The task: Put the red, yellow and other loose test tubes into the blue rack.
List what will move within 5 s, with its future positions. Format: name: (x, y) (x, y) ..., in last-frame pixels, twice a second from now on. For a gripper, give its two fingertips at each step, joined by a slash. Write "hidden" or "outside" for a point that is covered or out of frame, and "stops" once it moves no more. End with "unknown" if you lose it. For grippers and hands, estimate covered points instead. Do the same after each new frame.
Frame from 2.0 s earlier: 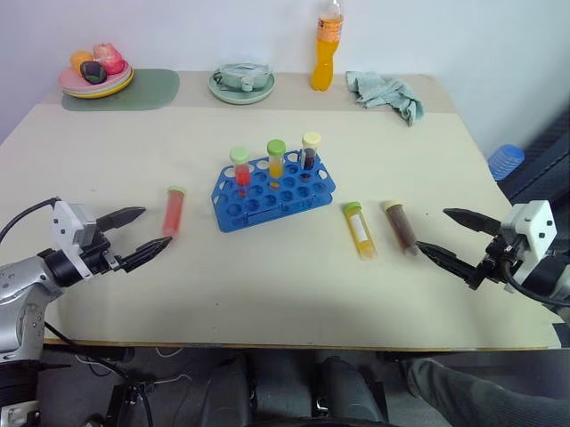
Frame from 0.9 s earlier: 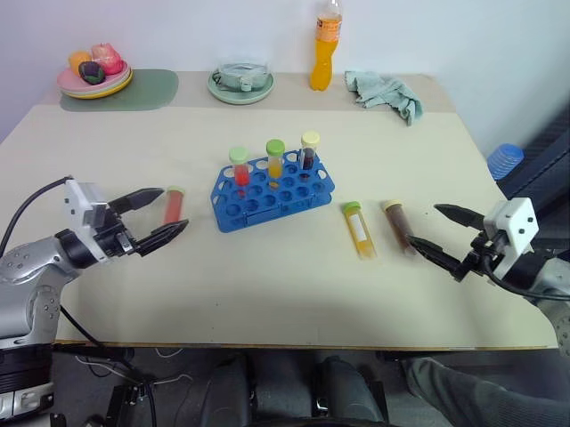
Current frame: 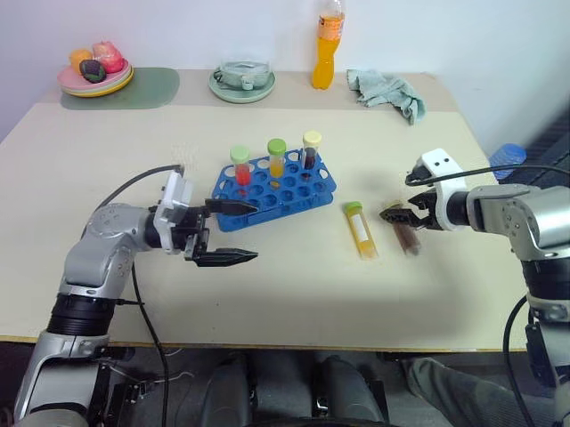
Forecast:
brown test tube with cream cap: (402, 228) (402, 228) (402, 228) (362, 196) (322, 165) (317, 154) (316, 159) (313, 163) (310, 165) (312, 171) (313, 174)
left gripper: (258, 209)/(259, 254) (272, 206)/(275, 249) (274, 206)/(279, 248) (260, 209)/(268, 247) (245, 211)/(258, 247) (222, 200)/(242, 232) (214, 199)/(237, 230) (211, 198)/(235, 229) (212, 197)/(236, 228) (220, 199)/(242, 229) (226, 202)/(247, 232)
right gripper: (408, 203)/(379, 214) (408, 211)/(384, 217) (403, 211)/(379, 217) (366, 176)/(342, 186) (329, 141)/(306, 155) (326, 134)/(305, 141) (325, 142)/(304, 147) (323, 145)/(300, 151) (322, 147)/(297, 155) (346, 152)/(318, 172) (370, 170)/(340, 195)

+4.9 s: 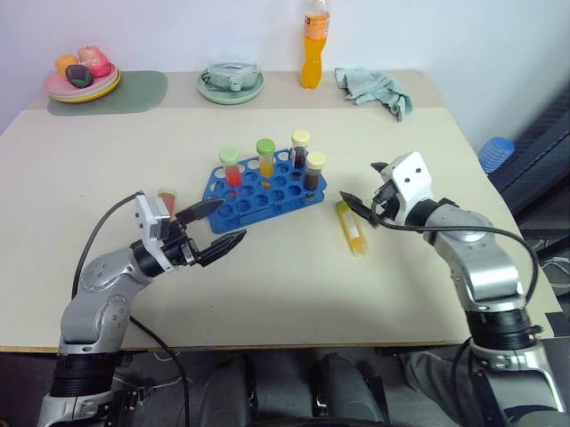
yellow test tube with white label: (352, 229) (352, 229) (352, 229) (352, 229) (347, 229) (323, 229) (286, 196) (268, 160) (271, 162) (273, 166) (276, 168)
left gripper: (225, 200)/(247, 230) (231, 208)/(251, 240) (233, 212)/(252, 245) (232, 210)/(252, 241) (235, 208)/(254, 239) (237, 209)/(257, 240) (233, 213)/(254, 244) (201, 218)/(225, 245) (182, 222)/(208, 248) stops
right gripper: (370, 164)/(339, 191) (370, 195)/(340, 211) (363, 210)/(334, 217) (355, 209)/(326, 216) (349, 213)/(319, 224) (319, 211)/(300, 225) (286, 175)/(267, 191) (277, 139)/(251, 146) (280, 143)/(255, 147) (282, 149)/(259, 153) (285, 152)/(262, 156)

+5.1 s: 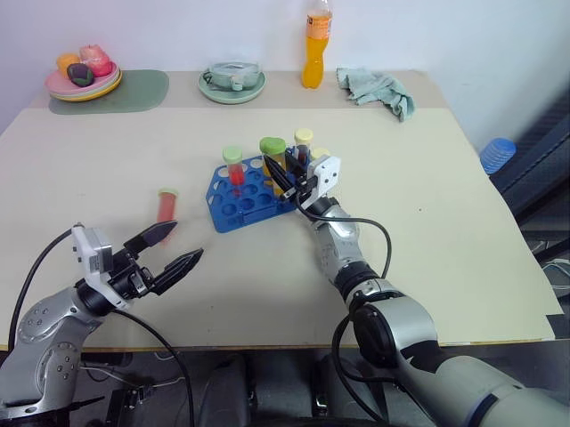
brown test tube with cream cap: (317, 170) (319, 169) (320, 169) (320, 169) (323, 169) (328, 170) (329, 170) (328, 170) (326, 169) (330, 170) (333, 171)
yellow test tube with white label: (277, 168) (280, 177) (285, 183) (285, 183) (288, 183) (293, 183) (294, 183) (294, 183) (292, 182) (295, 182) (299, 182)
red test tube with pale green cap: (165, 215) (165, 215) (165, 215) (165, 215) (167, 214) (171, 213) (170, 212) (160, 215) (162, 214) (206, 194) (249, 173)
left gripper: (178, 221)/(203, 249) (176, 214)/(203, 241) (161, 189)/(194, 211) (111, 160)/(155, 161) (113, 172)/(156, 166) (145, 193)/(179, 186) (155, 201)/(190, 193) (153, 207)/(174, 202) (157, 201)/(176, 203) (199, 178)/(219, 183) (242, 154)/(261, 162)
right gripper: (286, 151)/(264, 155) (290, 146)/(259, 166) (296, 152)/(266, 179) (328, 173)/(306, 209) (337, 169)/(322, 212) (335, 163)/(327, 210) (337, 164)/(328, 211) (338, 167)/(328, 214) (345, 170)/(332, 215) (362, 173)/(342, 215) (380, 177)/(351, 215)

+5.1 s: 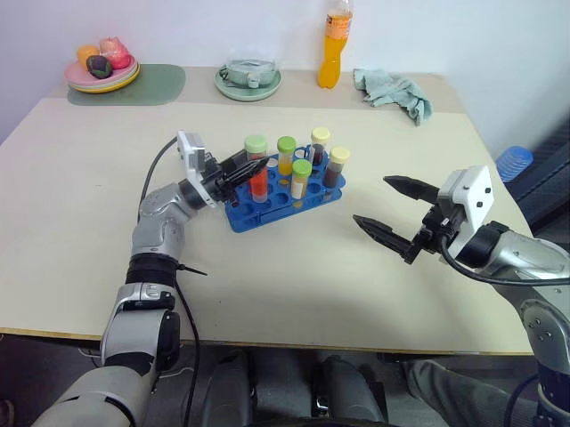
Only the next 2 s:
red test tube with pale green cap: (257, 169) (262, 179) (262, 187) (261, 191) (258, 191)
left gripper: (250, 149)/(270, 158) (259, 155)/(278, 170) (265, 155)/(284, 179) (260, 157)/(280, 184) (226, 172)/(251, 198)
right gripper: (383, 178)/(353, 215) (385, 183)/(355, 220) (387, 185)/(356, 223) (389, 189)/(359, 226) (395, 197)/(368, 230)

